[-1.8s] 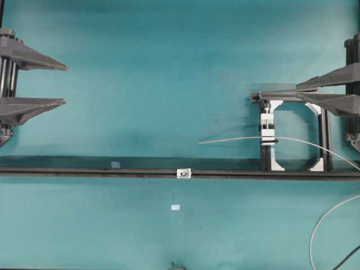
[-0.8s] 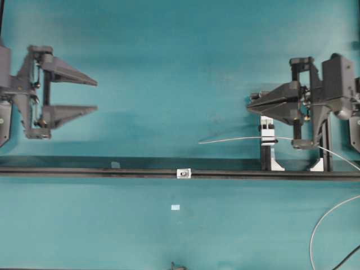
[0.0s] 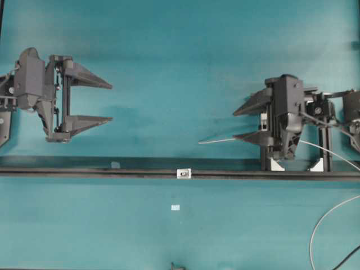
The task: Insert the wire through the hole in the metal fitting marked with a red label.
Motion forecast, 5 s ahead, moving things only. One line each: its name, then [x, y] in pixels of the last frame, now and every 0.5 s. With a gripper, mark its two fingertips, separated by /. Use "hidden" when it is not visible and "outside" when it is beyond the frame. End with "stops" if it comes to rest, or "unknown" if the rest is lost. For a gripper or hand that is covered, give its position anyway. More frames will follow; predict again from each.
thin white wire: [281, 138] [281, 138] [281, 138] [281, 138] [281, 138] [281, 138] [282, 137] [285, 135] [287, 132] [286, 148] [285, 163]
robot's left gripper: [104, 90]/[104, 126] [104, 90]/[105, 126] [104, 90]/[105, 126] [104, 90]/[104, 126] [103, 91]/[103, 126] [103, 91]/[103, 126] [103, 91]/[103, 126] [101, 87]/[101, 123] [102, 85]/[102, 121] [99, 109]/[93, 147] [105, 122]/[98, 158]
robot's right gripper: [226, 145]/[227, 119] [219, 152]/[220, 126] [220, 153]/[222, 131] [212, 157]/[214, 135] [210, 154]/[211, 139] [211, 147]/[211, 146] [212, 145]/[212, 144] [222, 134]/[222, 133] [227, 133]/[227, 133] [231, 157]/[231, 156] [227, 168]/[227, 167]

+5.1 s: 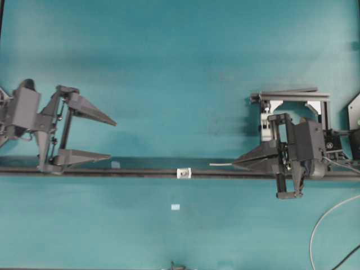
thin white wire: [285, 166] [284, 172] [284, 172] [284, 171] [283, 172] [282, 174] [282, 176] [280, 176] [279, 175] [276, 175] [274, 176]
robot's left gripper: [108, 126]/[101, 162] [120, 137]/[113, 171] [129, 146]/[122, 179] [129, 146]/[122, 178] [129, 146]/[122, 179] [129, 146]/[122, 179] [129, 146]/[122, 179] stops
robot's right gripper: [228, 170]/[228, 170] [225, 182]/[225, 181] [224, 182]/[224, 181] [224, 178]/[225, 178] [223, 179]/[223, 179] [222, 181]/[222, 180] [220, 182]/[220, 181] [217, 182]/[217, 182] [213, 180]/[213, 180] [209, 180]/[209, 179] [205, 180]/[205, 179]

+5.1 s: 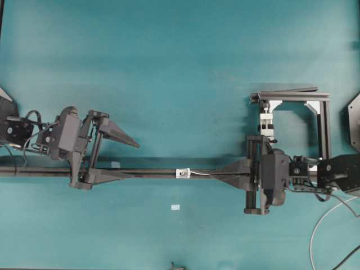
thin white wire: [274, 177] [273, 176] [273, 178] [275, 175] [275, 174] [274, 175] [273, 177] [270, 177] [265, 179] stops
robot's left gripper: [131, 148]/[124, 180] [131, 148]/[124, 180] [131, 148]/[124, 180] [131, 148]/[123, 181] [131, 148]/[124, 180] [131, 148]/[124, 180] [131, 148]/[124, 181] [132, 148]/[125, 181] [133, 151]/[126, 181] [144, 158]/[138, 182] [159, 163]/[154, 187]
robot's right gripper: [204, 180]/[204, 180] [203, 179]/[203, 178] [203, 183]/[203, 182] [206, 180]/[206, 179] [206, 178]/[206, 178] [205, 179]/[205, 179] [202, 180]/[202, 180] [193, 177]/[193, 177] [184, 179]/[184, 179] stops

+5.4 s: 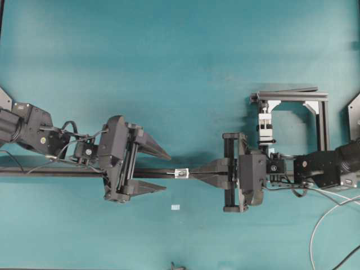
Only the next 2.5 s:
thin white wire: [264, 179] [264, 179] [264, 179] [264, 179] [258, 184] [248, 184]
robot's left gripper: [162, 165]/[158, 188] [164, 172]/[163, 185] [162, 178]/[162, 178] [162, 178]/[162, 178] [153, 176]/[153, 176] [117, 173]/[117, 173]
robot's right gripper: [182, 180]/[182, 179] [182, 180]/[182, 179] [182, 180]/[182, 179] [182, 182]/[182, 179] [182, 200]/[183, 164] [184, 199]/[185, 163]

